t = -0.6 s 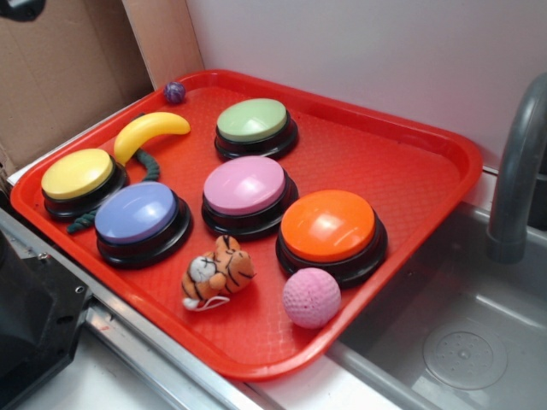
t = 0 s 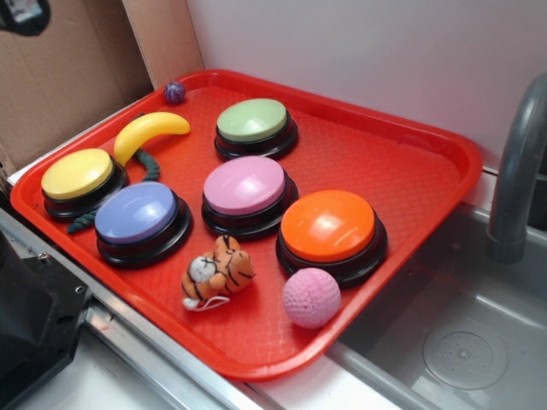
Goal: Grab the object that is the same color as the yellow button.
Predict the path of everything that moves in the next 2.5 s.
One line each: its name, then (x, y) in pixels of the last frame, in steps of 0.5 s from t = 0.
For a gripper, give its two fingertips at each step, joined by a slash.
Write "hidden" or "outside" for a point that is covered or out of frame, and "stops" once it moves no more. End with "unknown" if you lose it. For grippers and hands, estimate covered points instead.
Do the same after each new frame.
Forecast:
yellow toy banana: (147, 131) (147, 131) (147, 131) (147, 131) (144, 125) (138, 111)
robot's right gripper: outside/(38, 32) (34, 45)/(84, 53) (64, 75)/(109, 83) (104, 116)/(145, 128) (129, 146)/(165, 156) (131, 138)/(162, 145)

